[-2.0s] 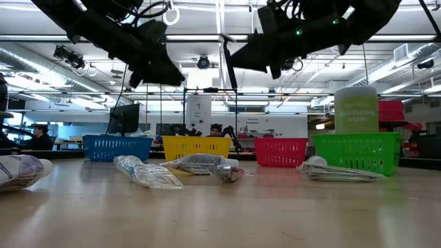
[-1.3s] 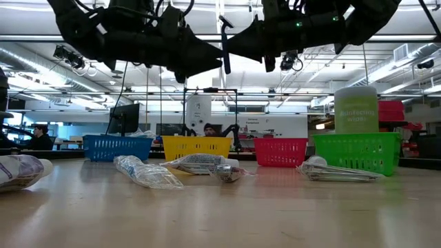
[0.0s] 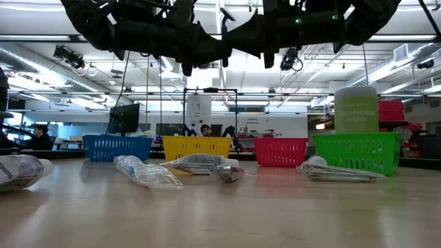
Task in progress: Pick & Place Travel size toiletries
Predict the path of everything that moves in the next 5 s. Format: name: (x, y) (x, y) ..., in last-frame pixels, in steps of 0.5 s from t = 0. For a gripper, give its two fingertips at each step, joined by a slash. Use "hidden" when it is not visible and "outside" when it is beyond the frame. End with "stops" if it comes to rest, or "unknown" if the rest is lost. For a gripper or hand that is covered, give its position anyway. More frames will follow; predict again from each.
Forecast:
dark blue disposable razor: (225, 37) (215, 67) (194, 114) (194, 127) hidden hidden hidden hidden hidden hidden hidden
flat clear toiletry packet: (340, 173) (340, 173) (340, 173) (340, 173) (340, 173) (340, 173) (340, 173) (340, 173) (340, 173) (321, 151) (287, 109)
robot's left gripper: (230, 53)/(231, 51) (219, 86)/(220, 85) (189, 126)/(190, 126) (185, 142)/(186, 141) (188, 139)/(192, 139) (211, 120)/(215, 118) (222, 111)/(224, 108) (225, 106)/(227, 103) stops
robot's right gripper: (224, 38)/(225, 42) (232, 74)/(238, 80) (243, 96)/(249, 102) (242, 94)/(246, 101) (243, 96)/(247, 102) (245, 95)/(246, 102) (274, 83)/(266, 99) (344, 127)/(329, 135) (357, 179)/(339, 177) (343, 176)/(336, 176) (283, 106)/(281, 106)

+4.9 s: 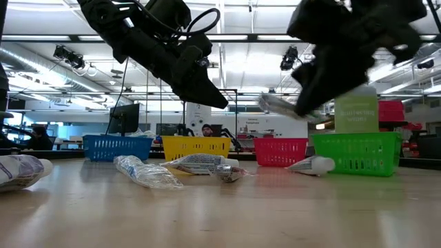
flat clear toiletry packet: (290, 108) (276, 112) hidden hidden hidden hidden hidden hidden hidden hidden hidden
small white toothpaste tube: (311, 165) (311, 165) (311, 165) (311, 165) (311, 165) (311, 165) (311, 166) (310, 166) (317, 166) (327, 165) (327, 154)
green plastic basket: (356, 154) (356, 154) (356, 154) (356, 154) (356, 154) (356, 154) (358, 154) (360, 154) (365, 154) (381, 154) (393, 154)
robot's right gripper: (299, 115)/(294, 116) (277, 117)/(279, 115) (281, 137)/(283, 135) (269, 127)/(272, 126) (283, 100)/(278, 109) (333, 126)/(311, 130) (322, 133)/(298, 131) (331, 166)/(298, 157) (336, 170)/(307, 162) (321, 168)/(308, 163) (302, 160)/(297, 158)

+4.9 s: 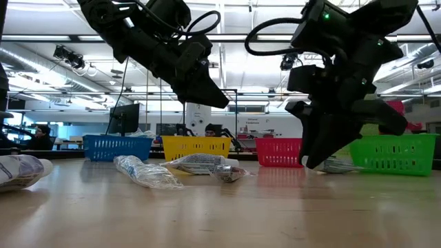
small white toothpaste tube: (332, 164) (306, 112) (388, 113) hidden hidden hidden hidden hidden hidden hidden hidden
green plastic basket: (393, 154) (393, 154) (393, 154) (407, 138) (422, 150) (427, 155) (427, 155) (413, 155) (390, 154) (380, 154) (380, 154)
robot's right gripper: (309, 165)/(303, 163) (278, 107)/(277, 106) (351, 114)/(352, 113) (354, 150)/(357, 150) (348, 131)/(352, 130) (438, 116)/(435, 118) outside/(438, 154) (394, 168)/(391, 165) (367, 157)/(367, 155) (324, 112)/(326, 116) (269, 71)/(267, 76)

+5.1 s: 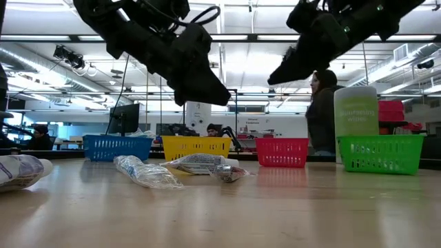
toothbrush in clear wrapper: (147, 173) (147, 173) (150, 173) (154, 161) (150, 133) (145, 104) (140, 92) (134, 107) (128, 121) (124, 130) (124, 135)
robot's left gripper: (226, 103)/(229, 98) (211, 97)/(207, 90) (149, 149)/(136, 149) (142, 178)/(128, 181) (130, 176)/(128, 176) (165, 88)/(165, 88) (141, 101)/(142, 101) (132, 113)/(134, 113) (130, 120)/(131, 120) (124, 128)/(126, 128) (121, 127)/(126, 128)
robot's right gripper: (272, 77)/(269, 82) (295, 102)/(289, 108) (279, 79)/(273, 83) (275, 70)/(268, 74) (275, 70)/(269, 74) (273, 65)/(267, 70) (270, 63)/(266, 69) (267, 67)/(265, 73) stops

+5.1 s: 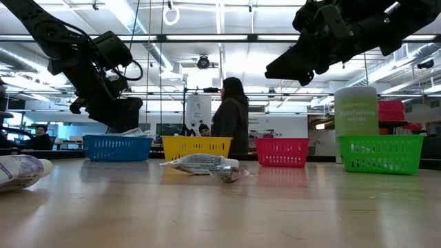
robot's left gripper: (120, 127)/(126, 128) (123, 125)/(130, 126) (163, 100)/(168, 98) (177, 86)/(180, 81) (179, 77)/(179, 70) (174, 67)/(173, 57) (166, 59)/(165, 49) (164, 57)/(164, 46) (166, 50)/(166, 39) (167, 52)/(167, 44) (172, 60)/(173, 54)
robot's right gripper: (268, 69)/(266, 75) (268, 69)/(266, 75) (268, 69)/(266, 75) (268, 69)/(266, 75) (268, 69)/(266, 75) (268, 69)/(266, 75) (268, 69)/(266, 74) (268, 69)/(266, 74) (268, 69)/(266, 74) (268, 61)/(265, 67) (259, 51)/(245, 61)

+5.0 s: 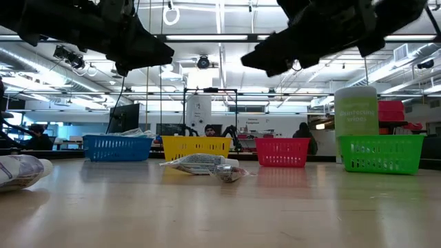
small plastic-wrapped toiletry: (230, 173) (230, 173) (232, 173) (233, 173) (239, 163) (261, 118) (274, 107) hidden hidden hidden hidden
robot's left gripper: (172, 60)/(173, 54) (173, 62)/(175, 56) (172, 65)/(174, 59) (172, 66)/(173, 60) (171, 68)/(173, 62) (170, 70)/(172, 64) (169, 72)/(171, 66) (168, 75)/(170, 69) stops
robot's right gripper: (259, 51)/(245, 61) (241, 114)/(223, 116) (242, 135)/(219, 134) (246, 186)/(225, 179) (230, 179)/(224, 177) (251, 107)/(249, 105) (262, 110)/(264, 109) (274, 134)/(277, 133) (263, 128)/(269, 127) (240, 89)/(242, 95) (215, 115)/(216, 123)

